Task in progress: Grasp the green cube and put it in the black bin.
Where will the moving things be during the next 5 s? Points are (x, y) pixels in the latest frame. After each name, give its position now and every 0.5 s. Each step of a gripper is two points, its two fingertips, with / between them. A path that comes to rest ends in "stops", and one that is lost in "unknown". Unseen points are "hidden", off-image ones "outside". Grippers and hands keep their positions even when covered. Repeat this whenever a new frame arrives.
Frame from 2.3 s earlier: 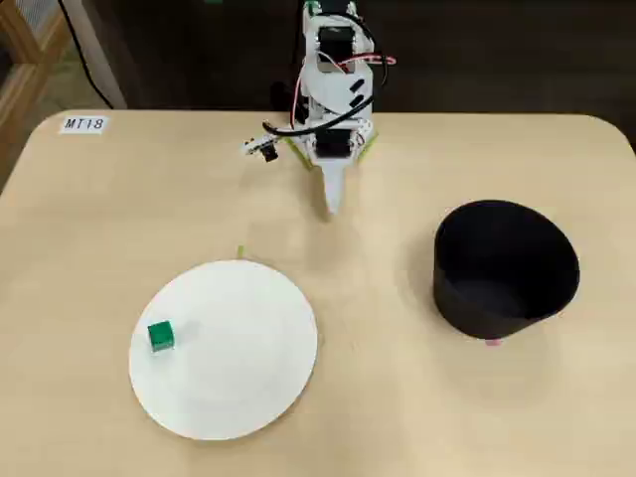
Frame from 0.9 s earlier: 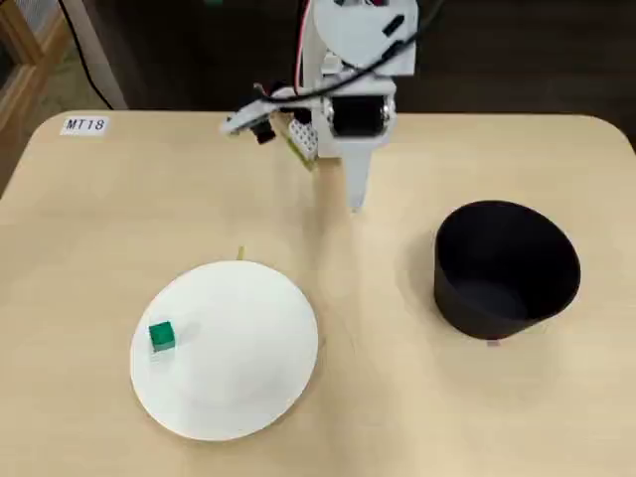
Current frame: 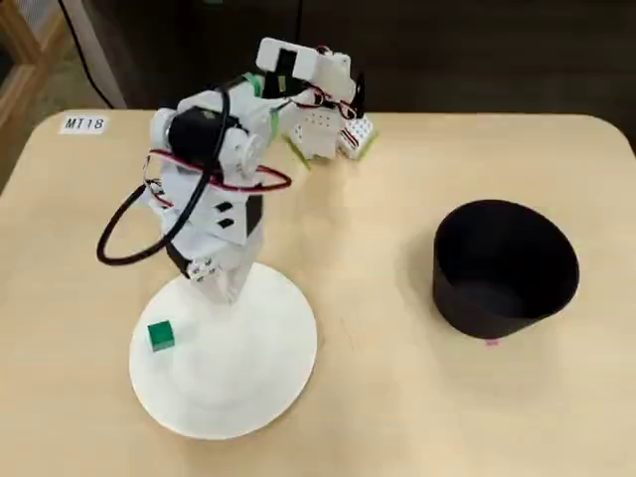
green cube: (161, 336) (161, 336) (161, 336) (161, 336) (161, 336) (161, 336) (161, 337) (159, 337) (156, 337) (162, 335) (287, 307)
white robot gripper: (226, 302)/(233, 301) (193, 297)/(201, 296) (157, 309)/(184, 305) (133, 333)/(187, 321) (137, 350)/(185, 334) (138, 354)/(181, 341) (144, 355)/(177, 345) (143, 355)/(175, 346) (140, 354)/(172, 346) (148, 353)/(177, 341) (277, 319)/(305, 314)

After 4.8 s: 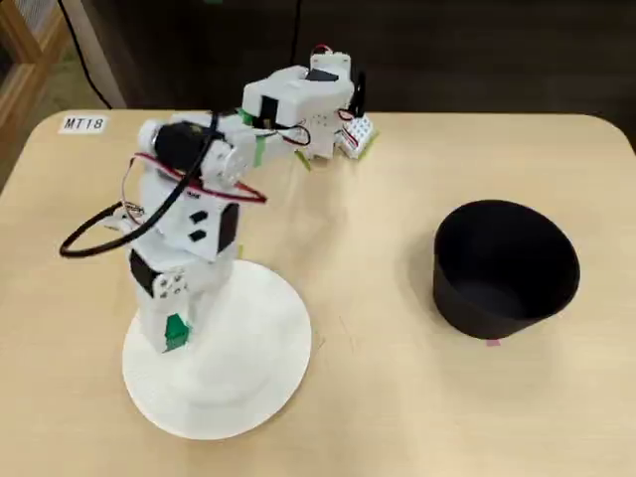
green cube: (174, 332) (456, 270) (468, 268) (480, 266) (487, 264) stops
white robot gripper: (162, 351)/(189, 335) (449, 270)/(479, 282) (474, 242)/(502, 257) (499, 215)/(526, 231) (481, 197)/(503, 211) (401, 193)/(412, 201) (335, 195)/(338, 197) (331, 206)/(334, 208) stops

